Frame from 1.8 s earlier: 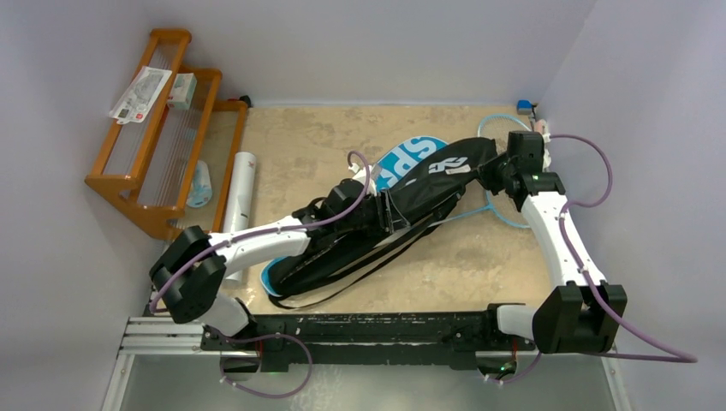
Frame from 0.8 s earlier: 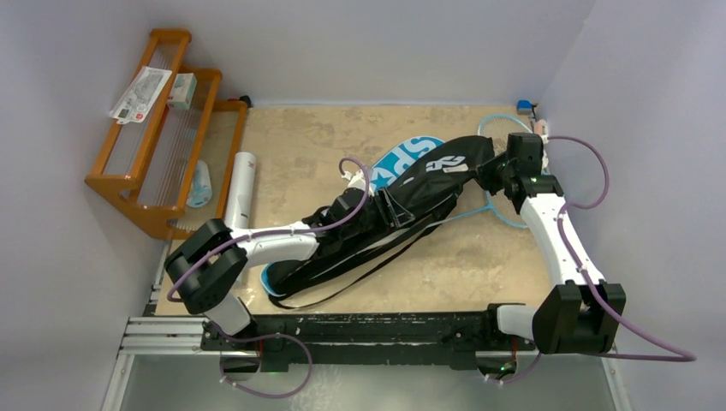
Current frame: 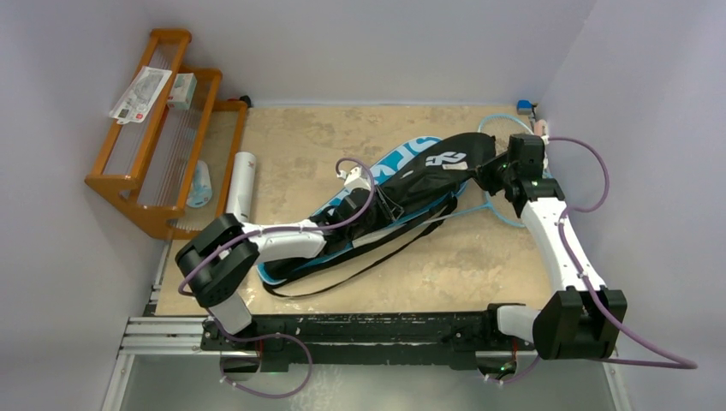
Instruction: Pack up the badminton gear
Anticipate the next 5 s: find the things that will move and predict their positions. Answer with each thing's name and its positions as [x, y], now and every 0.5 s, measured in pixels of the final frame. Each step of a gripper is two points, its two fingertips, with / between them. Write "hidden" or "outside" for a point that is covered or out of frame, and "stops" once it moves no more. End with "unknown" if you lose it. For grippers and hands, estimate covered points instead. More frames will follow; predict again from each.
black Crossway racket bag: [394, 200] [397, 193] [406, 188] [416, 177] [436, 158] [439, 156] [434, 170] stops
left gripper: [403, 211]/[394, 220] [389, 209]/[384, 216] [367, 217]/[364, 223] [343, 221]/[340, 228] [326, 221]/[323, 230] [328, 220]/[327, 232] [327, 213]/[325, 224] [332, 215]/[328, 225] [337, 217]/[332, 228] [341, 219]/[335, 231] [345, 220]/[338, 232]
right gripper: [471, 170]/[474, 177] [471, 172]/[474, 179] [477, 161]/[480, 168] [487, 141]/[491, 148] [514, 118]/[518, 124] [518, 117]/[522, 124] [491, 111]/[510, 134] [438, 160]/[450, 177] [413, 187]/[423, 201] stops

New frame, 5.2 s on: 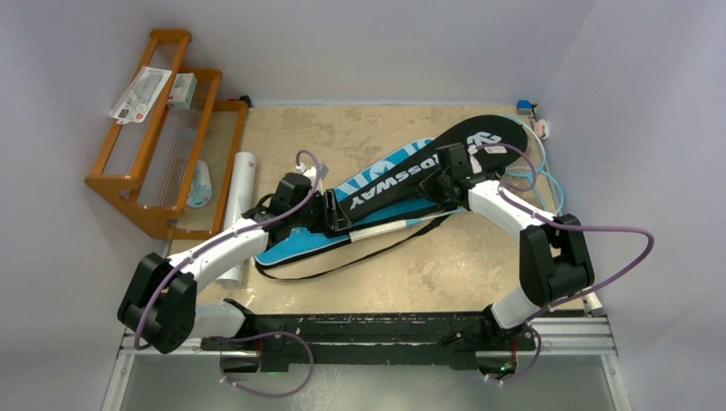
black Crossway racket bag: [438, 171] [438, 172] [435, 169] [431, 166] [430, 166] [430, 166] [430, 169] [429, 172] [415, 158] [402, 147] [390, 137]
left gripper: [347, 220]/[338, 232] [351, 222]/[340, 233] [347, 223]/[339, 234] [343, 226]/[337, 236] [344, 224]/[338, 233] [346, 217]/[341, 226] [333, 212]/[328, 224] [307, 210]/[302, 226] [298, 211]/[288, 226] [314, 213]/[304, 228] [331, 216]/[322, 230]
right gripper: [421, 187]/[427, 195] [417, 186]/[422, 194] [412, 182]/[418, 190] [408, 179]/[414, 187] [407, 178]/[413, 186] [406, 178]/[412, 186] [406, 177]/[412, 185] [408, 176]/[414, 184] [402, 150]/[408, 158] [405, 159]/[417, 170] [409, 170]/[427, 185]

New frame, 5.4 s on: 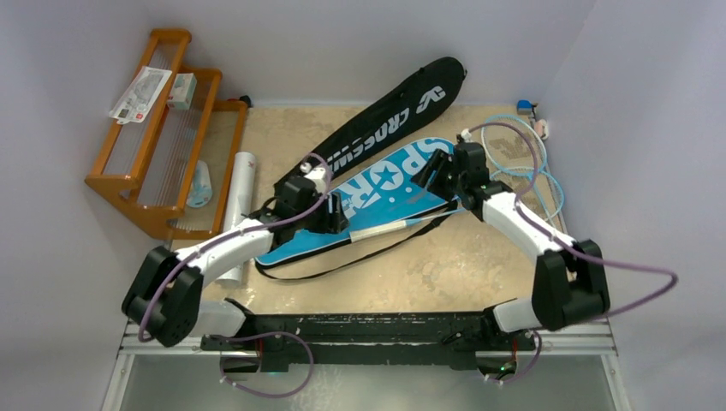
left gripper: [346, 218]/[338, 232] [371, 236]/[362, 245] [372, 250]/[363, 258] [365, 248]/[356, 255] [360, 245]/[352, 250] [361, 241]/[354, 245] [364, 243]/[357, 248] [367, 243]/[360, 248] [377, 240]/[371, 245] [385, 235]/[379, 239] [383, 226]/[377, 231]
right gripper: [413, 179]/[436, 198] [437, 208]/[447, 218] [441, 214]/[452, 225] [442, 211]/[453, 223] [442, 208]/[452, 220] [438, 206]/[449, 219] [432, 204]/[443, 218] [424, 203]/[435, 215] [424, 200]/[433, 209] [421, 193]/[437, 207] [432, 195]/[452, 216]

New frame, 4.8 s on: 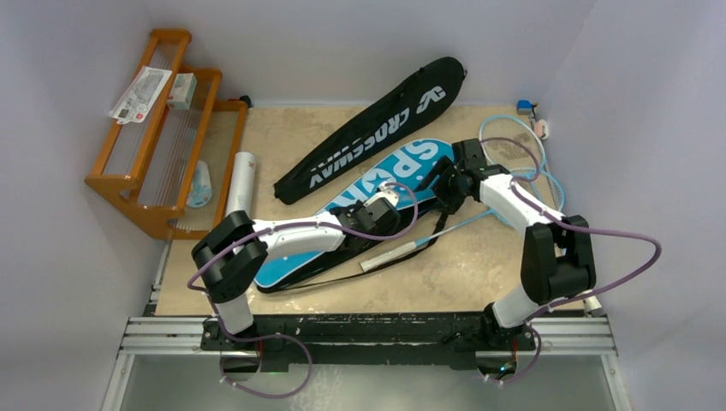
blue Sport racket bag: [369, 211] [371, 210] [374, 212] [376, 212] [382, 208] [388, 202] [392, 197] [390, 202] [390, 215] [394, 218] [397, 215]
light blue badminton racket: [466, 221] [466, 221] [466, 221] [462, 225] [449, 242] [432, 258] [415, 268] [402, 251] [411, 235] [411, 225] [406, 220]
left gripper: [386, 230]/[380, 235] [378, 220]/[372, 224] [375, 218]/[370, 223] [375, 219]/[370, 224] [379, 214]/[374, 218] [387, 206]/[381, 210] [393, 199]/[387, 204] [388, 207]/[382, 211] [385, 223]/[379, 228] [391, 229]/[384, 234] [395, 229]/[388, 233]
right gripper: [417, 188]/[440, 208] [453, 205]/[471, 228] [464, 214]/[477, 237] [460, 220]/[466, 231] [445, 239]/[449, 245] [429, 254]/[434, 259] [413, 262]/[419, 268] [396, 247]/[402, 252] [410, 225]/[415, 231] [413, 214]/[420, 221] [411, 209]/[418, 217]

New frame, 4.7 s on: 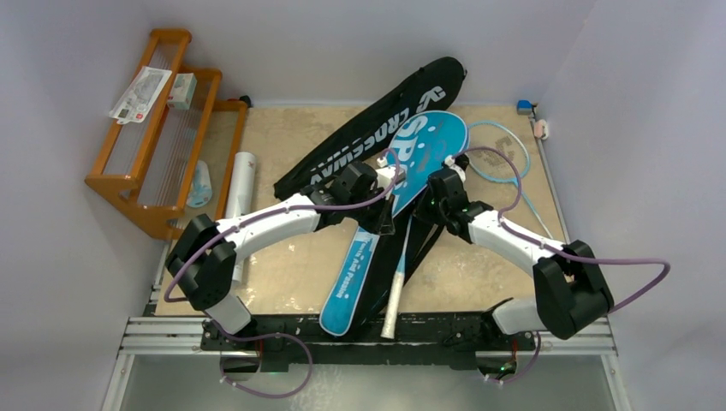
blue Sport racket bag: [396, 217] [397, 215] [402, 212] [406, 212] [391, 220] [371, 209] [373, 211] [379, 215] [382, 220] [383, 227] [383, 227]
light blue badminton racket: [410, 223] [405, 218] [406, 212] [407, 213] [390, 219] [374, 207] hidden hidden hidden hidden hidden
light blue badminton racket: [532, 207] [532, 207] [532, 207] [532, 207] [532, 207] [532, 207] [532, 207] [532, 207] [532, 207] [529, 207] [508, 209]
left gripper: [394, 229]/[387, 234] [396, 228]/[389, 233] [399, 225]/[392, 229] [401, 224]/[393, 228] [379, 225]/[372, 228] [360, 215]/[354, 220] [366, 222]/[360, 227] [374, 228]/[368, 234] [378, 232]/[371, 237] stops
right gripper: [413, 212]/[420, 219] [411, 208]/[417, 216] [411, 203]/[419, 214] [414, 201]/[423, 214] [411, 193]/[424, 212] [421, 182]/[438, 199] [473, 167]/[489, 186] [511, 192]/[527, 212] [530, 203]/[544, 221] [539, 203]/[549, 218] [511, 203]/[523, 221]

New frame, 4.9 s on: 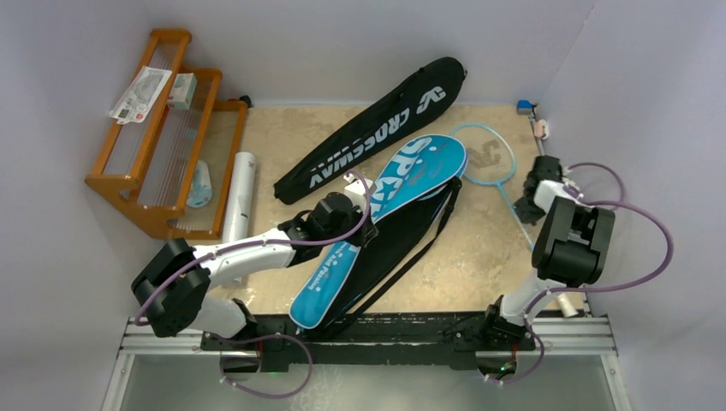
blue Sport racket bag: [383, 227] [381, 225] [371, 218] [365, 217] [365, 217] [365, 217] [365, 217] [365, 217] [367, 214] [387, 206] [400, 192]
light blue badminton racket: [513, 209] [477, 212] [476, 212] [476, 212] [474, 211] [468, 207] [467, 209] [477, 217] [480, 223] [480, 241] [482, 255]
left gripper: [378, 236]/[371, 242] [374, 235]/[368, 241] [359, 229]/[352, 235] [351, 227]/[345, 233] [351, 227]/[345, 233] [351, 227]/[345, 233] [351, 227]/[345, 233] [352, 227]/[346, 233] [356, 225]/[351, 230] [381, 208]/[376, 213] [396, 191]/[391, 196]
right gripper: [515, 205]/[525, 223] [487, 189]/[511, 211] [454, 212]/[480, 225] [453, 209]/[480, 222] [462, 205]/[489, 217] [463, 208]/[475, 215] [462, 214]/[469, 218] [469, 221]/[476, 226] [473, 227]/[480, 231] [476, 240]/[483, 244] [478, 253]/[485, 257]

